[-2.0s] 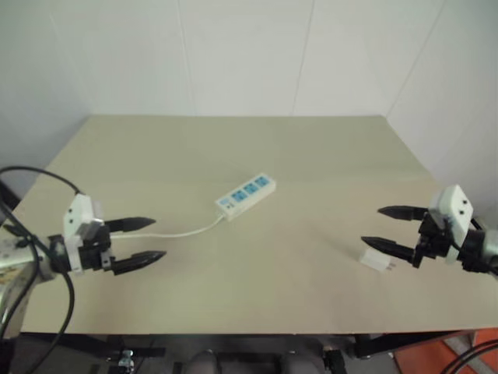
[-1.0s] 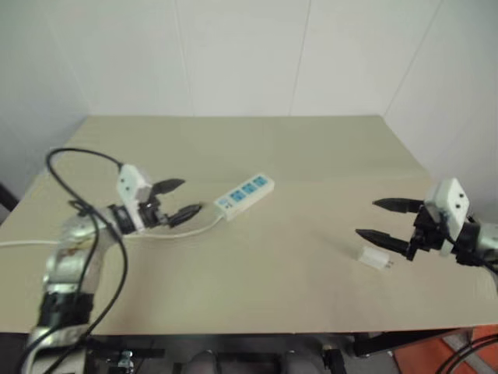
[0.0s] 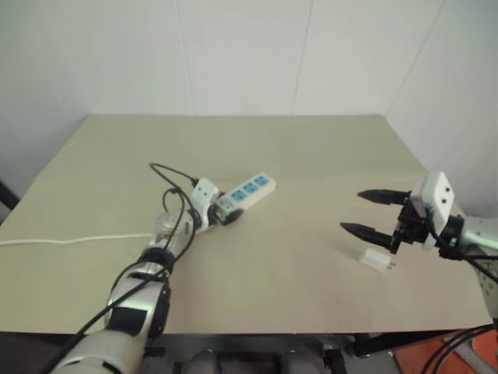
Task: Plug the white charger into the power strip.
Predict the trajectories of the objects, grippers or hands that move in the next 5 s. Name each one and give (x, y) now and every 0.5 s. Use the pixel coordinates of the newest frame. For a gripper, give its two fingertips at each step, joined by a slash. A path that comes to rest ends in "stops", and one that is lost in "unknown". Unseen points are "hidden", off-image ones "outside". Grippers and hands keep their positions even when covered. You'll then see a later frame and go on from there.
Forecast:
white power strip with blue sockets: (246, 196) (253, 203) (260, 209) (269, 222) (274, 252) (275, 263) stops
left gripper: (226, 193)/(244, 210) (231, 198)/(247, 217) (236, 203)/(250, 225) (242, 213)/(252, 240) (248, 236)/(255, 267) (249, 245)/(254, 277) stops
right gripper: (356, 195)/(339, 224) (360, 192)/(342, 222) (363, 190)/(344, 219) (371, 185)/(350, 212) (378, 184)/(356, 206) (370, 214)/(352, 235) (374, 235)/(359, 256) (372, 240)/(357, 261) (371, 244)/(357, 266) (371, 249)/(357, 270) (368, 247)/(357, 265)

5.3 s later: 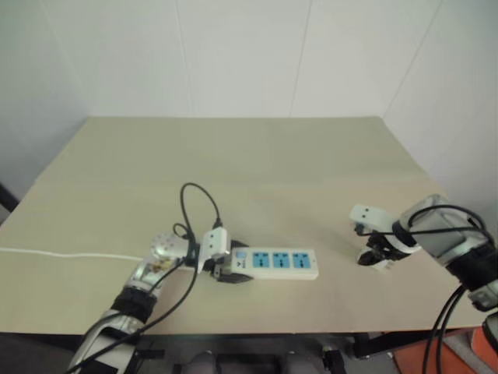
white power strip with blue sockets: (275, 263) (273, 263) (271, 263) (271, 263) (265, 263) stops
white charger: (376, 259) (337, 243) (289, 223) (258, 227) (251, 241) (244, 243) (245, 244) (247, 245) stops
left gripper: (249, 246)/(254, 278) (248, 246)/(253, 278) (246, 246)/(252, 277) (246, 245)/(251, 277) (240, 245)/(246, 277) stops
right gripper: (366, 246)/(357, 263) (330, 231)/(321, 245) (284, 212)/(275, 224) (254, 214)/(245, 228) (247, 229)/(240, 242) (240, 232)/(233, 245) (240, 233)/(233, 247) (243, 234)/(236, 248) (247, 235)/(240, 249) stops

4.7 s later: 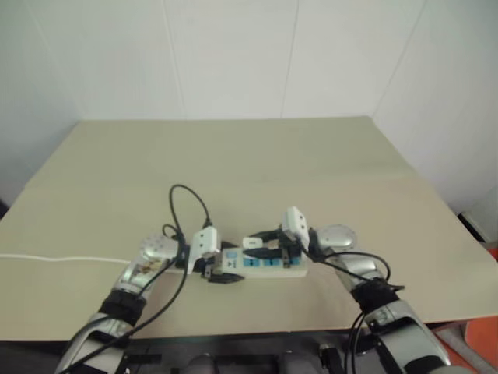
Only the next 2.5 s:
left gripper: (240, 246)/(245, 277) (235, 246)/(241, 277) (227, 243)/(231, 275) (217, 238)/(218, 271) (208, 234)/(205, 268) (184, 234)/(185, 270)
right gripper: (248, 237)/(242, 252) (243, 237)/(237, 252) (263, 232)/(258, 251) (288, 227)/(283, 251) (314, 221)/(308, 250) (344, 228)/(336, 259)

